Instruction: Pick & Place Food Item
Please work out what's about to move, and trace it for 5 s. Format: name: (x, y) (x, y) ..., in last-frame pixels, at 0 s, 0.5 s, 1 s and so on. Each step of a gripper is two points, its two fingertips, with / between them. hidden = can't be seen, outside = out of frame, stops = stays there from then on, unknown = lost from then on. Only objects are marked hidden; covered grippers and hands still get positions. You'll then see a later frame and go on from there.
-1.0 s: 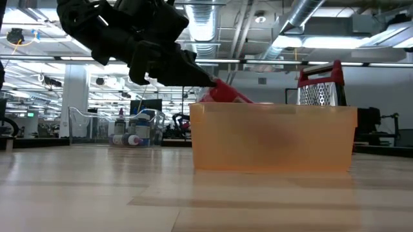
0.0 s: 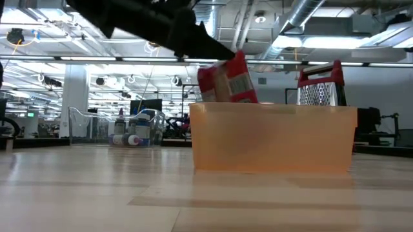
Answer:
red food packet: (228, 87) (263, 89) hidden hidden hidden hidden hidden hidden hidden hidden hidden
robot's left gripper: (233, 56)/(233, 56) (271, 77)/(271, 77) (286, 74)/(287, 74) (241, 35)/(246, 29) (138, 22)/(129, 12) (118, 54)/(106, 47) (114, 63)/(99, 54) stops
robot's right gripper: outside outside outside outside outside outside outside outside (324, 64)/(305, 71) (319, 63)/(304, 66) (345, 61)/(327, 64)

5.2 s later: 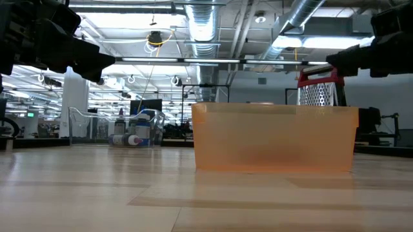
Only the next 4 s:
robot's right gripper: (342, 57)/(327, 61) (328, 63)/(318, 68) stops

